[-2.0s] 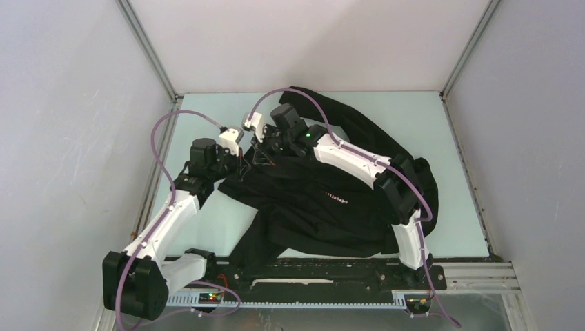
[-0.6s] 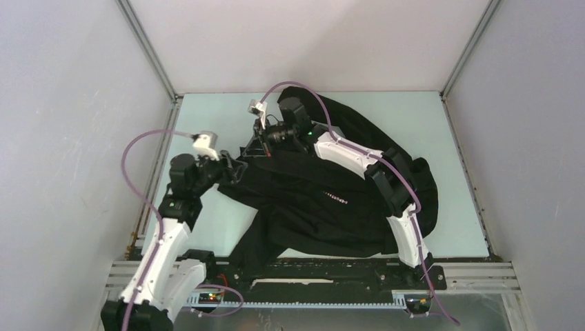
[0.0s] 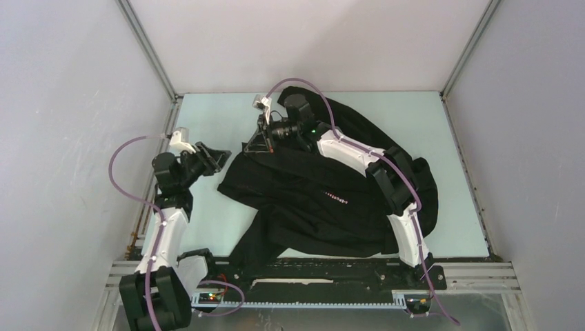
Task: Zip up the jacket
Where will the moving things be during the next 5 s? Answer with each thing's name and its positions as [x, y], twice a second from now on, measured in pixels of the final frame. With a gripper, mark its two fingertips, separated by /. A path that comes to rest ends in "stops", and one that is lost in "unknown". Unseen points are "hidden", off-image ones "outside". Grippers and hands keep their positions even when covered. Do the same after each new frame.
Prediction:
robot's left gripper: [222, 153]/[229, 151] [233, 139]/[242, 141] [239, 145]/[244, 146] [240, 147]/[245, 147] [238, 153]/[238, 153] [247, 160]/[249, 159] [246, 160]/[247, 159] [243, 162]/[246, 161] [244, 163]/[249, 161] [244, 161]/[245, 160] [255, 156]/[255, 156]

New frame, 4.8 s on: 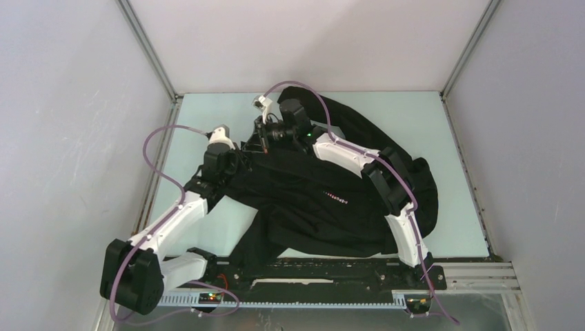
black jacket: [332, 187] [330, 185] [325, 185] [318, 179] [315, 176] [313, 183] [305, 181] [301, 180] [299, 179] [299, 181] [300, 184]
robot's left gripper: [250, 160]/[250, 160] [274, 164]/[274, 164] [296, 186]/[296, 186] [337, 199]/[337, 199] [395, 207]/[395, 207] [397, 221]/[397, 221] [397, 240]/[397, 240] [388, 232]/[389, 231] [346, 231]/[356, 225] [311, 230]/[321, 227] [264, 195]/[281, 193]
robot's right gripper: [243, 148]/[243, 148] [240, 129]/[241, 129] [238, 126]/[238, 126] [249, 95]/[249, 95] [233, 89]/[233, 89] [224, 111]/[224, 111] [218, 104]/[218, 104] [210, 106]/[210, 105] [214, 97]/[214, 97] [217, 103]/[227, 91] [274, 122]/[295, 115]

